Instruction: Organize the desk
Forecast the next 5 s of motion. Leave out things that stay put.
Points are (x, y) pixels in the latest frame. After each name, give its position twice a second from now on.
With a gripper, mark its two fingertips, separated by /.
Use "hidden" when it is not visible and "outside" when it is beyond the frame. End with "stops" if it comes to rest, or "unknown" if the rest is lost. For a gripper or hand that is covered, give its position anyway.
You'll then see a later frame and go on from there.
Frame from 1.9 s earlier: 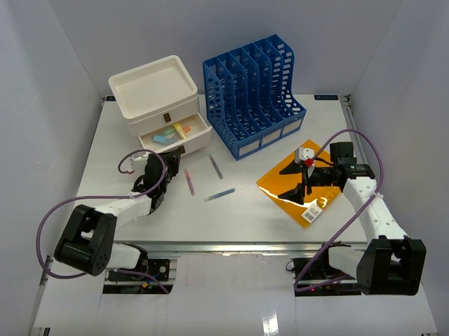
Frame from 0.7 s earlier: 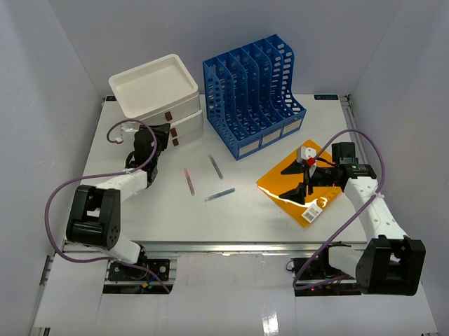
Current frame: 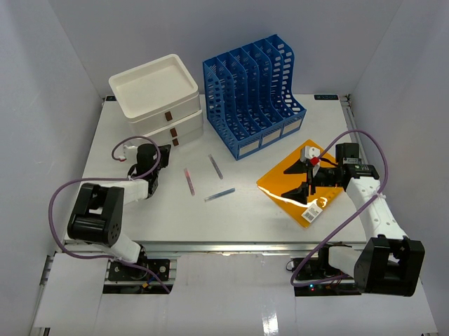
robot's left gripper: (169, 145)/(169, 145) (168, 139)/(168, 134) (165, 138)/(166, 131) (172, 147)/(174, 144) (168, 154)/(180, 150) (167, 144)/(179, 141) (173, 141)/(173, 141) (177, 150)/(177, 150) (173, 167)/(186, 162) (174, 148)/(184, 145) (172, 145)/(176, 144)

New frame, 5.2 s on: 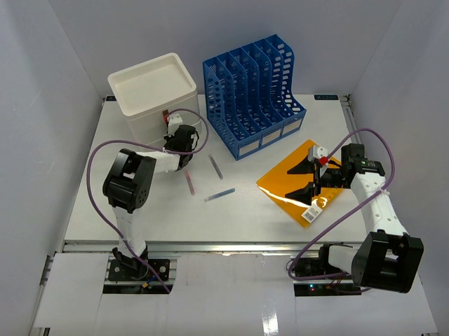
robot's left gripper: (174, 144)/(174, 144) (171, 150)/(171, 150) (165, 149)/(178, 144) (170, 137)/(175, 135) (172, 137)/(172, 137) (169, 144)/(179, 139) (168, 140)/(178, 136) (170, 142)/(176, 140) (169, 142)/(181, 137) (172, 135)/(181, 131) (175, 133)/(175, 133)

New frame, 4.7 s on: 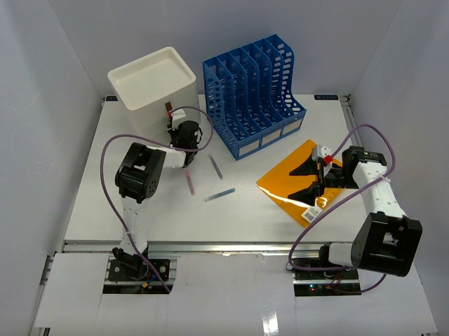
white drawer with brown tab: (166, 120) (166, 122) (169, 132) (173, 146) stops
robot's left gripper: (173, 134)/(178, 132) (174, 134)/(174, 134) (175, 148)/(175, 148) (178, 164)/(182, 162) (179, 171)/(194, 166) (169, 179)/(185, 178) (164, 191)/(180, 189) (165, 193)/(181, 190) (172, 202)/(187, 196) (176, 207)/(190, 198) (177, 208)/(190, 198)
robot's right gripper: (287, 195)/(289, 174) (288, 195)/(289, 174) (288, 195)/(290, 174) (288, 194)/(290, 174) (263, 199)/(267, 178) (211, 174)/(224, 158) (210, 172)/(221, 163) (217, 167)/(218, 166) (218, 166)/(219, 164) (183, 142)/(182, 138) (187, 152)/(187, 130)

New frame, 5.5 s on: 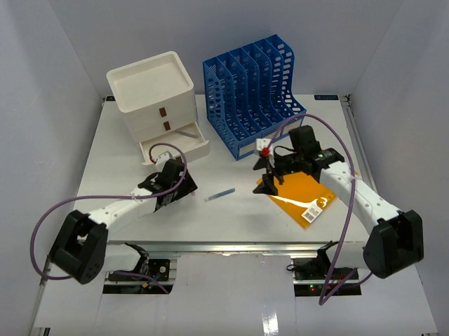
pink pen: (189, 182) (189, 182) (189, 189) (180, 161) (169, 144) hidden (161, 152) stops
blue pen: (220, 195) (220, 195) (220, 195) (220, 195) (220, 195) (220, 195) (220, 195) (220, 193) (214, 187) (187, 152) (177, 150)
robot's left gripper: (180, 193)/(194, 185) (185, 181)/(192, 178) (187, 185)/(189, 184) (179, 163)/(180, 161) (166, 139)/(166, 137) (166, 147)/(170, 132) (165, 166)/(179, 161) (158, 178)/(176, 179) stops
robot's right gripper: (252, 191)/(253, 169) (274, 188)/(277, 167) (277, 187)/(281, 166) (280, 187)/(284, 165) (280, 187)/(285, 165) (265, 214)/(260, 190) (238, 211)/(226, 191) (226, 202)/(221, 187) (222, 194)/(222, 192) (193, 153)/(193, 151) (180, 149)/(180, 137)

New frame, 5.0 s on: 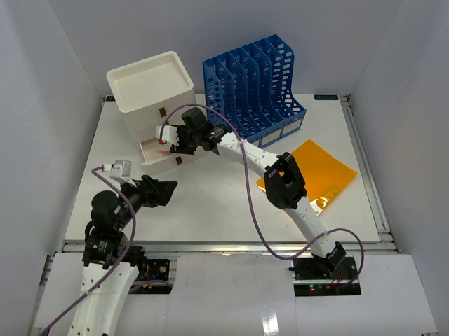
white drawer with brown tab: (173, 146) (173, 146) (172, 142) (168, 134) (165, 128) (162, 124) stops
robot's left gripper: (159, 180)/(176, 181) (175, 188)/(188, 184) (193, 168)/(202, 175) (182, 157)/(192, 169) (172, 141)/(186, 155) (170, 136)/(186, 148) (178, 147)/(196, 154) (181, 176)/(196, 180) (182, 182)/(196, 188) stops
robot's right gripper: (180, 149)/(180, 137) (229, 162)/(227, 144) (267, 210)/(265, 193) (268, 206)/(267, 190) (268, 206)/(267, 189) (268, 205)/(268, 188) (278, 192)/(285, 172) (310, 172)/(332, 164) (323, 180)/(344, 189) (327, 187)/(345, 201) (328, 179)/(340, 190)

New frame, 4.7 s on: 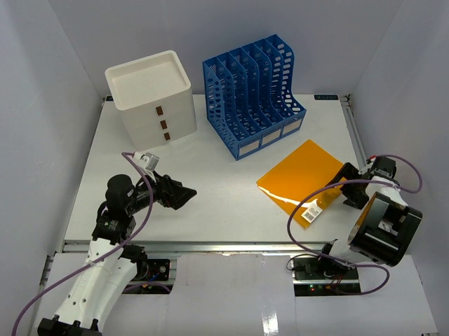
orange plastic folder: (307, 182) (304, 180) (302, 181) (299, 184) (295, 187) (293, 187) (292, 188) (289, 188) (289, 188) (284, 187) (283, 187)
robot's left gripper: (182, 184)/(196, 191) (183, 184)/(196, 192) (185, 187)/(197, 195) (192, 193)/(200, 199) (218, 207)/(226, 209) (253, 215)/(267, 217) (268, 225)/(281, 219) (273, 226)/(282, 214) (262, 220)/(273, 213) (251, 221)/(264, 217) (253, 226)/(265, 220)
robot's right gripper: (327, 187)/(344, 202) (329, 180)/(338, 188) (333, 186)/(335, 188) (332, 188)/(334, 189) (330, 189)/(330, 190) (330, 187)/(330, 187) (329, 185)/(329, 185) (327, 186)/(328, 187) (311, 190)/(320, 199) (312, 193)/(315, 197) (313, 193)/(315, 195)

